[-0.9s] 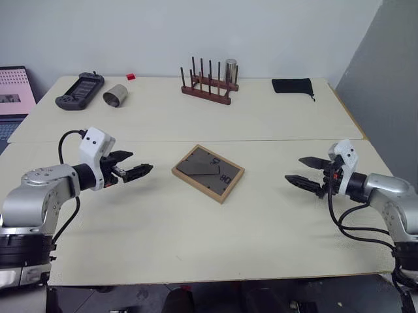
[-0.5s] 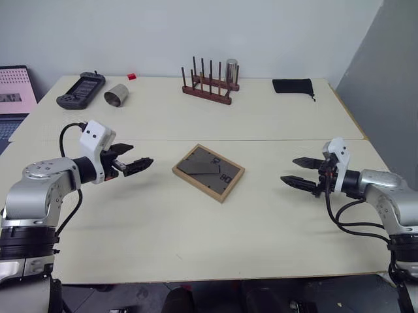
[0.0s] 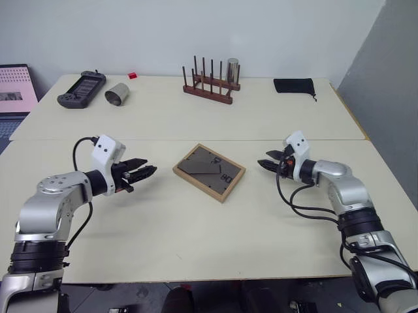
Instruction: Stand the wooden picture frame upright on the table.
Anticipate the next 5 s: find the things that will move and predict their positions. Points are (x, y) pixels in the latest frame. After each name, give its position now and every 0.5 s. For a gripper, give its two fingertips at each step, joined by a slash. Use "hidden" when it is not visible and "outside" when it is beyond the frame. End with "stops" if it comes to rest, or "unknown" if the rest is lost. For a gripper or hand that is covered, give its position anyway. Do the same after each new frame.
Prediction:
wooden picture frame: (209, 172) (209, 172) (210, 178) (211, 184) (217, 190) (222, 191) (227, 192) (220, 194) (213, 195) (206, 198) (208, 191)
left gripper: (157, 168)/(148, 161) (176, 173)/(174, 171) (180, 181)/(178, 179) (184, 188)/(182, 186) (193, 195)/(191, 192) (189, 196)/(186, 192) (186, 196)/(181, 192) (193, 198)/(187, 196) (201, 201)/(193, 200) (206, 207)/(197, 205) (204, 202)/(199, 202)
right gripper: (257, 161)/(266, 153) (247, 156)/(249, 155) (245, 165)/(247, 164) (244, 174)/(245, 172) (242, 181)/(244, 179) (250, 180)/(251, 179) (256, 180)/(257, 179) (246, 182)/(247, 181) (235, 184)/(237, 182) (228, 186)/(230, 184) (232, 184)/(234, 181)

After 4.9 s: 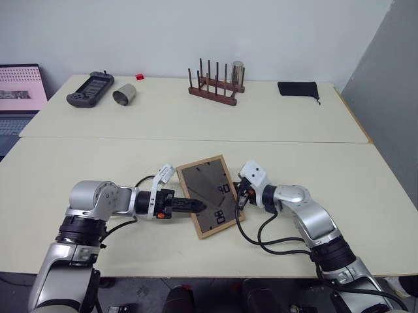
wooden picture frame: (210, 196) (198, 172) (200, 169) (202, 170) (202, 176) (204, 183) (210, 187) (216, 192) (230, 168) (234, 138) (226, 151)
left gripper: (206, 207)/(201, 206) (196, 185)/(191, 186) (198, 182)/(194, 183) (200, 183)/(195, 184) (198, 188)/(194, 189) (198, 192)/(194, 193) (203, 198)/(198, 198) (208, 203)/(202, 203) (194, 189)/(182, 183) (187, 171)/(167, 157) (191, 176)/(171, 159)
right gripper: (228, 186)/(230, 185) (248, 175)/(251, 169) (210, 177)/(218, 157) (201, 184)/(210, 157) (231, 182)/(239, 155) (247, 174)/(254, 153) (233, 169)/(239, 165) (219, 163)/(225, 177) (233, 163)/(236, 161) (234, 159)/(240, 153) (230, 170)/(235, 162)

